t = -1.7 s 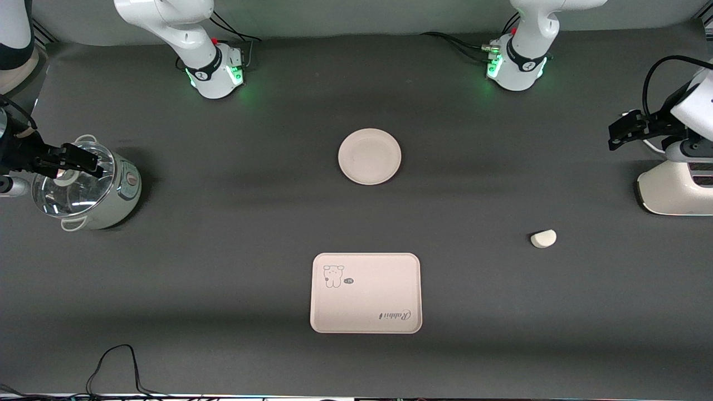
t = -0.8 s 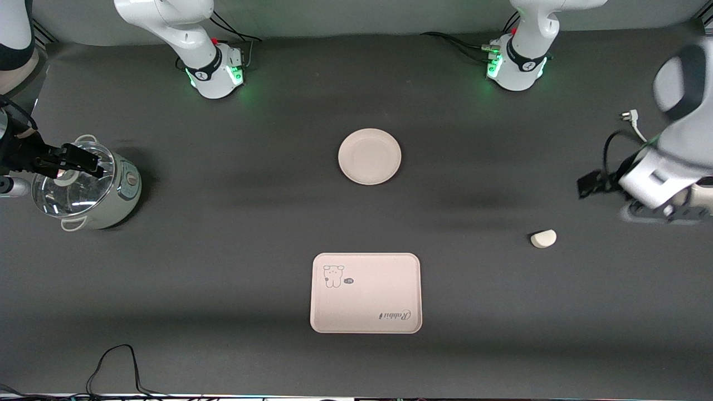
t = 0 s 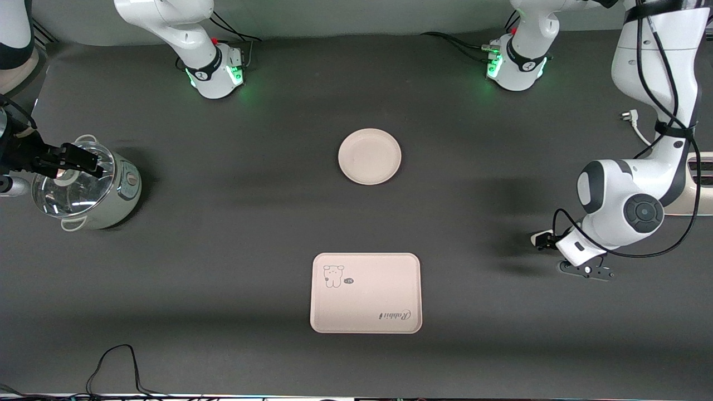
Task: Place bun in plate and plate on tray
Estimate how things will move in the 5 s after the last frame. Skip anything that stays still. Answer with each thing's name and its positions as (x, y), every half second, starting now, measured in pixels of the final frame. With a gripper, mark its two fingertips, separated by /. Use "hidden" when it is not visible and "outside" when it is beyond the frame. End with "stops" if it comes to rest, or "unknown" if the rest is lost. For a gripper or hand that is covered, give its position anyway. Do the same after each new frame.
robot's left gripper: (542, 248)/(574, 253) (537, 241)/(568, 247) (534, 235)/(565, 240) (531, 233)/(555, 238) (528, 230)/(547, 234) (535, 230)/(538, 231) (535, 224)/(537, 224) (491, 191)/(493, 191) (401, 149)/(403, 148) (370, 152)/(373, 151) (369, 160)/(372, 160)

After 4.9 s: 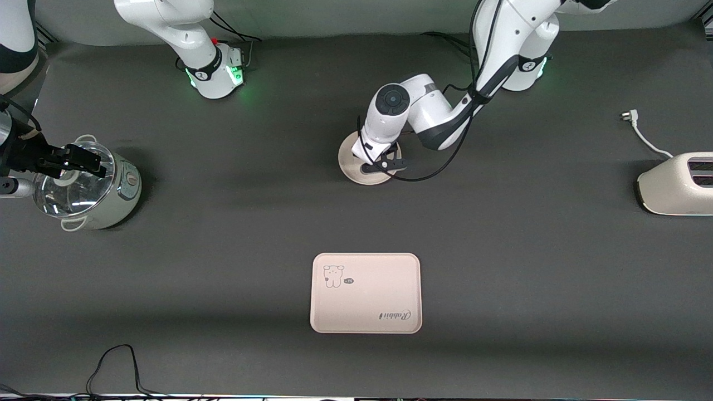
robot's left gripper: (369, 159)/(372, 159) (369, 162)/(374, 161) (366, 163)/(377, 161) (359, 165)/(386, 161) (381, 194)/(411, 185) (448, 213)/(483, 201) (542, 207)/(582, 197) (621, 190)/(665, 184) (619, 172)/(666, 170) (624, 167)/(672, 165) (622, 168)/(671, 167)
robot's right gripper: (62, 174)/(103, 173) (62, 174)/(103, 173) (62, 174)/(103, 173) (65, 173)/(106, 173) (68, 172)/(109, 171) (92, 156)/(134, 152) (189, 115)/(231, 111) (266, 80)/(305, 71) (294, 75)/(332, 67) (300, 95)/(335, 92) (312, 119)/(343, 117)

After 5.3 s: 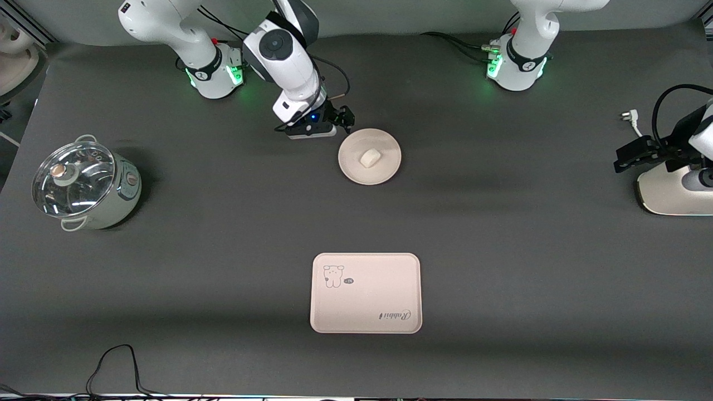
small white bun: (370, 158) (370, 158) (370, 158) (370, 158) (370, 158) (371, 159) (376, 158) (371, 157) (374, 203) (378, 257) (381, 290)
round pale plate: (370, 156) (370, 156) (370, 156) (370, 156) (370, 156) (371, 157) (376, 156) (371, 155) (373, 201) (377, 256) (379, 289)
robot's right gripper: (318, 133)/(347, 131) (323, 150)/(349, 147) (325, 158)/(350, 156) (329, 157)/(350, 155) (337, 157)/(343, 157) (341, 158)/(342, 157) (344, 157)/(345, 157) (335, 149)/(336, 149) (334, 207)/(335, 208) (342, 267)/(343, 267) (344, 283)/(345, 283)

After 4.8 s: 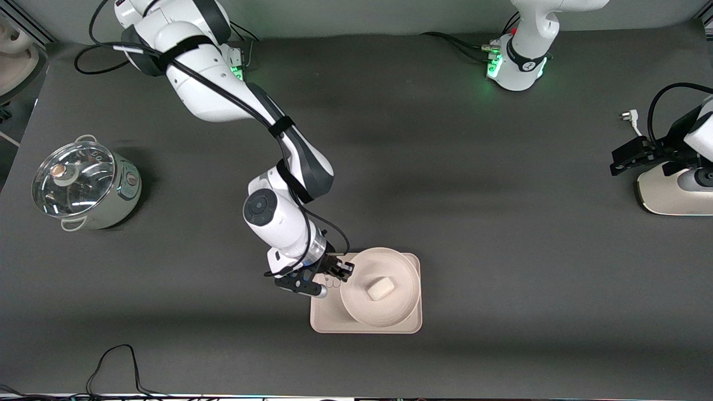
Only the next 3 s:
robot's right gripper: (343, 278)/(345, 278) (344, 286)/(346, 286) (343, 285)/(348, 286) (328, 276)/(353, 283) (267, 235)/(300, 244) (159, 182)/(197, 185) (78, 176)/(118, 172)

